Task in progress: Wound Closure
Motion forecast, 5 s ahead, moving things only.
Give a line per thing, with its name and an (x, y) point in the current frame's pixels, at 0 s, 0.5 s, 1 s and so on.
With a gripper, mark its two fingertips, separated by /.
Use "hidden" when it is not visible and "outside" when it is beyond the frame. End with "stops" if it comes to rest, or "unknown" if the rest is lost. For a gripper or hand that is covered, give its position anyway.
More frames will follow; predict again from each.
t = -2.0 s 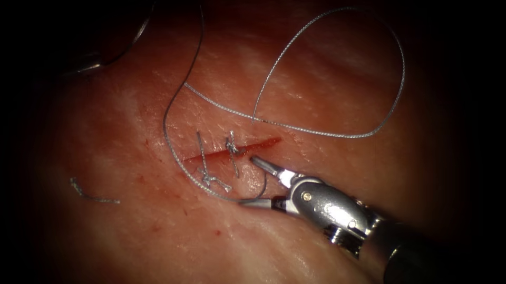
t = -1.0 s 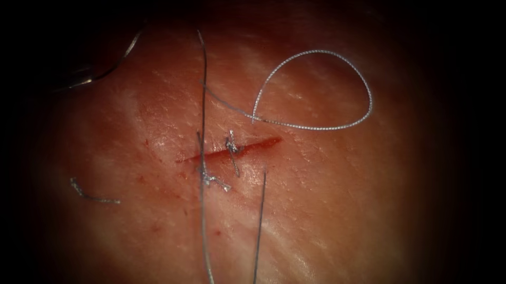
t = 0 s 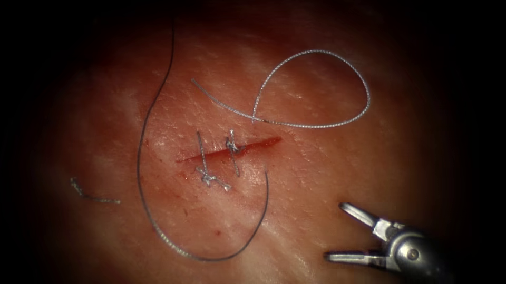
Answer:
grey braided suture thread: (231, 142) (231, 142) (230, 144) (228, 145) (222, 155) (199, 165) (186, 170) (186, 170) (178, 168) (167, 170) (158, 179)
right gripper: (341, 205)/(325, 257) (293, 150)/(278, 192) (279, 191)/(269, 221) (265, 233)/(259, 250) outside outside (292, 251)/(277, 264) (293, 178)/(277, 214) (271, 172)/(263, 194) (255, 206)/(251, 215) (246, 271)/(244, 275)

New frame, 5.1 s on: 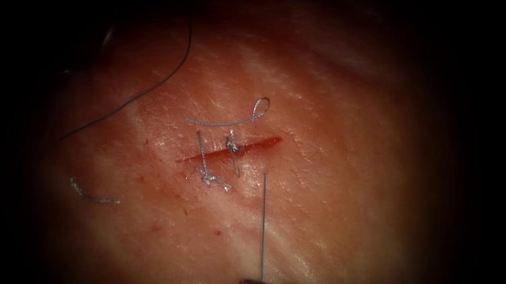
curved metal suture needle: (93, 50) (93, 50) (93, 50) (93, 50) (93, 50) (93, 50) (93, 50) (101, 54) (113, 60) (126, 66) (131, 70)
left gripper: (67, 62)/(70, 72) (67, 62)/(70, 72) (67, 62)/(70, 72) (67, 62)/(70, 72) (67, 62)/(70, 72) (67, 62)/(70, 72) (67, 62)/(70, 72) (75, 66)/(78, 76) (87, 72)/(91, 82) (101, 78)/(103, 90) (106, 83)/(109, 95)
right gripper: (242, 282)/(240, 283) outside outside (334, 217)/(315, 263) (298, 155)/(281, 195) (262, 161)/(247, 201) (258, 205)/(251, 222) (280, 208)/(274, 226) (321, 185)/(309, 219) (334, 150)/(322, 195) (289, 107)/(274, 142)

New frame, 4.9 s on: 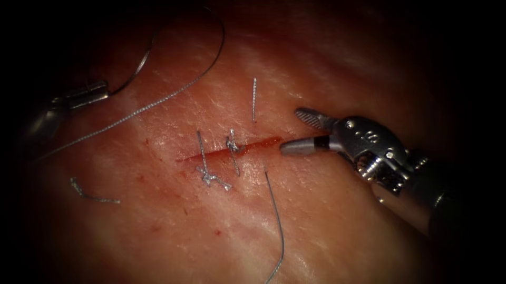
curved metal suture needle: (131, 70) (131, 70) (131, 70) (131, 70) (131, 70) (129, 68) (127, 56) (128, 49) stops
grey braided suture thread: (161, 175) (161, 175) (161, 175) (160, 173) (159, 170) (158, 167) (159, 164) (164, 162) stops
left gripper: (106, 83)/(109, 95) (106, 83)/(108, 95) (105, 83)/(108, 95) (105, 83)/(107, 95) (104, 83)/(106, 95) (103, 79)/(105, 92) (98, 64)/(103, 83) (76, 50)/(91, 102) (63, 73)/(90, 124) (133, 130)/(143, 201) (198, 193)/(196, 273)
right gripper: (296, 111)/(280, 148) (263, 92)/(248, 119) (249, 96)/(244, 108) (244, 85)/(243, 91) (245, 72)/(244, 77) (247, 61)/(243, 71) (251, 44)/(237, 74) (257, 55)/(243, 86) (268, 69)/(256, 103) (301, 103)/(291, 145) (326, 130)/(318, 179)

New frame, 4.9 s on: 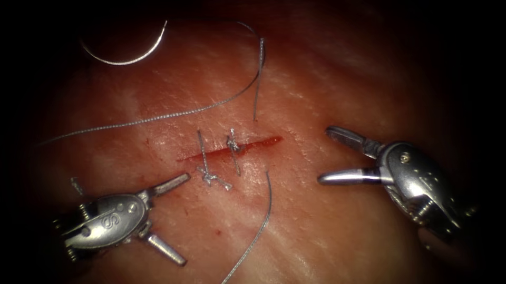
left gripper: (189, 176)/(185, 263) (212, 227)/(210, 283) (220, 251)/(214, 283) (223, 252)/(221, 269) (224, 242)/(227, 253) (224, 243)/(232, 272) (230, 248)/(238, 276) (242, 242)/(244, 250) (251, 212)/(254, 221) (262, 198)/(264, 207) (251, 178)/(266, 226)
right gripper: (327, 130)/(319, 179) (320, 133)/(312, 181) (315, 134)/(307, 183) (308, 140)/(301, 189) (300, 148)/(293, 198) (297, 155)/(290, 204) (293, 159)/(287, 208) (289, 164)/(286, 214) (281, 162)/(283, 214) (268, 173)/(270, 200) (274, 167)/(276, 175)

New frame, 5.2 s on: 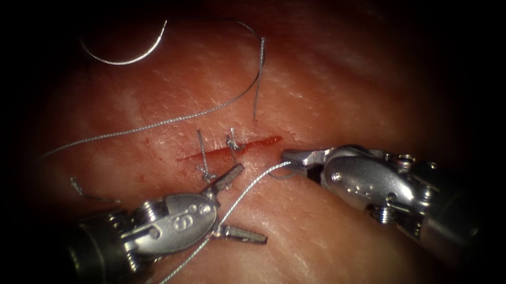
grey braided suture thread: (164, 155) (169, 155) (171, 155) (171, 155) (176, 145) (181, 135) (184, 130) (182, 133) (180, 136) (177, 133) (172, 126)
left gripper: (242, 166)/(266, 240) (185, 203)/(210, 275) (201, 226)/(218, 280) (202, 253)/(204, 262) (213, 198)/(215, 207) (224, 143)/(226, 153) (236, 119)/(239, 129) (251, 141)/(254, 151) (265, 163)/(268, 173) (269, 156)/(271, 166) (259, 113)/(260, 122)
right gripper: (281, 155)/(283, 163) (311, 135)/(310, 144) (317, 129)/(316, 137) (315, 138)/(314, 147) (316, 127)/(315, 136) (317, 116)/(317, 124) (309, 111)/(308, 122) (286, 114)/(284, 134) (263, 117)/(260, 146) (247, 125)/(243, 159) (238, 138)/(235, 173)

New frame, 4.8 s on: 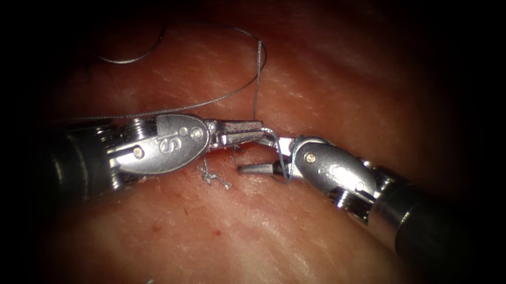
grey braided suture thread: (173, 128) (171, 123) (171, 126) (172, 125) (176, 122) (175, 120) (174, 120) (174, 119) (179, 99) (185, 69) (185, 73)
left gripper: (262, 125)/(263, 135) (255, 95)/(256, 103) (247, 111)/(247, 119) (247, 145)/(247, 151) (264, 134)/(264, 142) (263, 125)/(263, 133) (256, 128)/(256, 137) (250, 132)/(250, 140) (222, 76)/(223, 83) (225, 0)/(226, 0) outside
right gripper: (244, 135)/(238, 169) (231, 143)/(231, 180) (226, 140)/(221, 178) (248, 104)/(237, 136) (260, 78)/(236, 114) (251, 71)/(227, 103) (248, 77)/(233, 97) (245, 82)/(240, 92) (240, 118)/(236, 125) (255, 148)/(251, 155) (267, 168)/(263, 175)

